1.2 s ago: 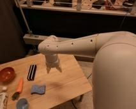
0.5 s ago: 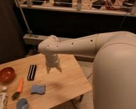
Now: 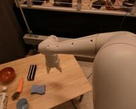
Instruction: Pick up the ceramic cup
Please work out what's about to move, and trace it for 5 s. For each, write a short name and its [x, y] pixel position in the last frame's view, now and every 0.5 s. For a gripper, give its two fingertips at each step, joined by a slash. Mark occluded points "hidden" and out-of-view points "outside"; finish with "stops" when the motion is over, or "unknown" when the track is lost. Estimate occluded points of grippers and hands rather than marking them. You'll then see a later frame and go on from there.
robot's right gripper: [47, 72]/[61, 70] [47, 72]/[61, 70] [47, 72]/[61, 70] [47, 72]/[61, 70] [47, 72]/[61, 70] [41, 76]/[54, 73] [29, 86]/[43, 80] [23, 100]/[37, 89] [19, 106]/[33, 93] [18, 102]/[32, 90] [17, 104]/[31, 92]

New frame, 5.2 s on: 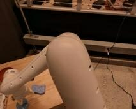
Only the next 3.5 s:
blue-gray ceramic cup: [23, 104] [23, 104] [23, 102] [23, 102] [22, 98] [23, 88] [25, 81] [27, 79]
robot's right gripper: [18, 105]/[31, 93] [19, 107]/[32, 95] [21, 103]/[30, 96] [25, 99]/[26, 98] [25, 96]/[26, 95] [25, 85]/[26, 85] [29, 78]/[30, 78] [30, 77]/[31, 77]

